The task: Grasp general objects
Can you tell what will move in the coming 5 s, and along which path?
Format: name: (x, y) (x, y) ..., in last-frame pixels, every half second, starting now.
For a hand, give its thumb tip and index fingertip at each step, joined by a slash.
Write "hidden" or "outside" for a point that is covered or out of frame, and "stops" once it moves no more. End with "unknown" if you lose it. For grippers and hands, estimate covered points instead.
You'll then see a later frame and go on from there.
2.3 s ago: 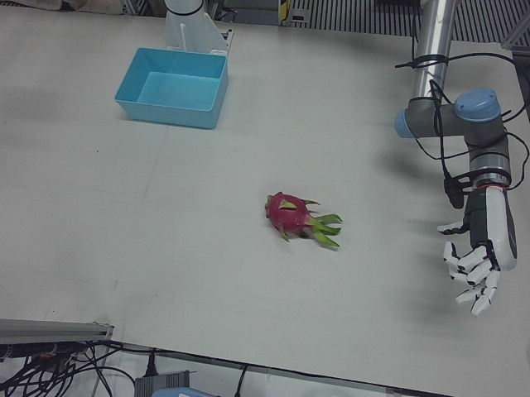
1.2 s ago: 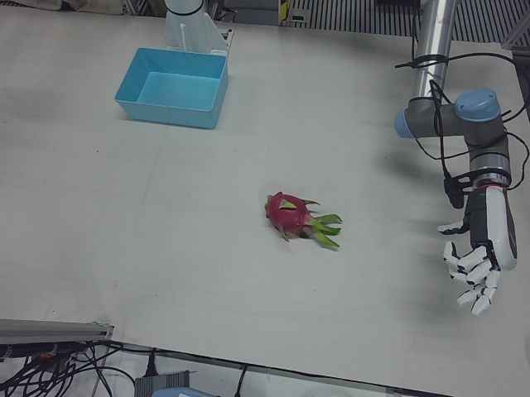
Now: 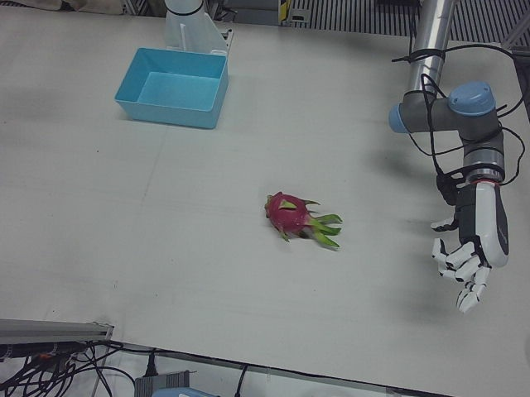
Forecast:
white five-fingered robot hand: (431, 226)/(437, 240) (405, 199)/(398, 204) (360, 181)/(347, 193) (304, 168)/(289, 198) (267, 163)/(250, 203) (271, 175)/(250, 209) (275, 185)/(250, 217) (278, 189)/(244, 226) (280, 193)/(239, 235) (278, 192)/(242, 227) (277, 193)/(247, 223)

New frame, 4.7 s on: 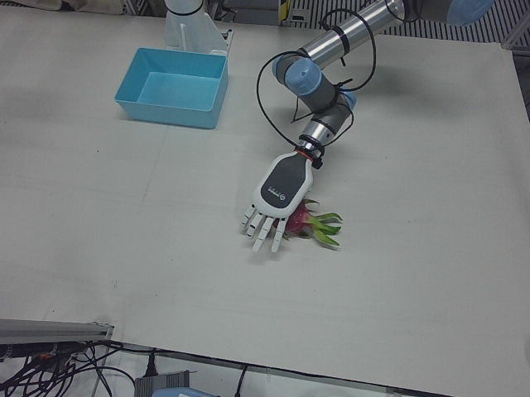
pink dragon fruit: (296, 217) (296, 218) (296, 220) (295, 220) (294, 219) (265, 198) (219, 166) (190, 133) (173, 101) (157, 69) (155, 61)
white five-fingered robot hand: (277, 192)/(243, 223) (278, 193)/(250, 222) (279, 195)/(257, 220) (279, 195)/(257, 219) (279, 194)/(253, 217) (250, 174)/(222, 195) (204, 143)/(176, 160) (178, 113)/(149, 126) (166, 83)/(138, 93) (155, 53)/(128, 59) (150, 41)/(123, 42)

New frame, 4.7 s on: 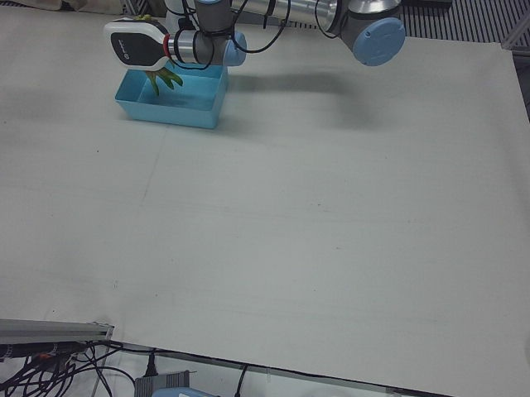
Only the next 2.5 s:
pink dragon fruit: (150, 55) (160, 65) (170, 76) (175, 81) stops
white five-fingered robot hand: (150, 40)/(123, 45) (151, 42)/(122, 39) (151, 44)/(121, 34) (162, 72)/(134, 61) (184, 130)/(161, 123) (203, 179)/(183, 175)

